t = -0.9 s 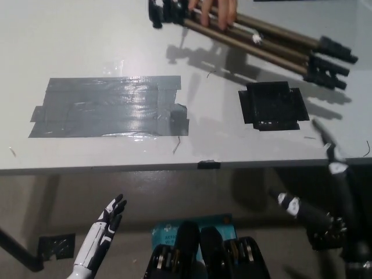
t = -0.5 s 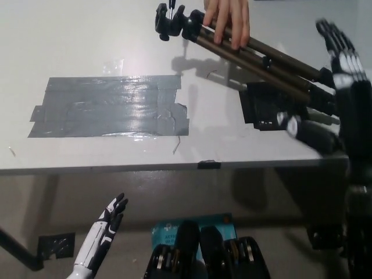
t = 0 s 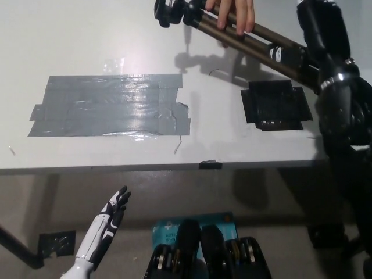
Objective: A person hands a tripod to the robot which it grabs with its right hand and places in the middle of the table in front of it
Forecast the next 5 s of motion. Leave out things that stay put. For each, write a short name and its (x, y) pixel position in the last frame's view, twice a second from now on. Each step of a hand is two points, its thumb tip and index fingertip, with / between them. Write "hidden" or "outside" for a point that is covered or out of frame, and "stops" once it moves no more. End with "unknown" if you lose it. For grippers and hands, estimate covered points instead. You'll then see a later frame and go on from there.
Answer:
folded bronze and black tripod: (264, 48) (264, 36) (269, 48) (270, 51) (259, 44) (253, 50) (270, 76) (283, 94) stops
left robot hand: (124, 206)/(126, 187) (126, 202)/(127, 181) (126, 201)/(128, 181) (126, 202)/(128, 181) (127, 202)/(129, 181) (127, 204)/(131, 179) (128, 204)/(132, 178) (129, 204)/(133, 178) (129, 203)/(133, 180) (130, 203)/(133, 181) (130, 208)/(132, 186)
right robot hand: (270, 53)/(298, 0) (267, 75)/(273, 8) (268, 73)/(276, 33) (267, 75)/(278, 25) (260, 70)/(264, 21) (258, 72)/(255, 30) (275, 96)/(267, 53) (284, 111)/(276, 63) (275, 99)/(271, 38) (270, 104)/(273, 21) (252, 184)/(263, 101)
human hand: (226, 44)/(249, 31) (228, 40)/(253, 22) (230, 46)/(260, 32) (234, 53)/(256, 39) outside outside outside outside outside outside outside

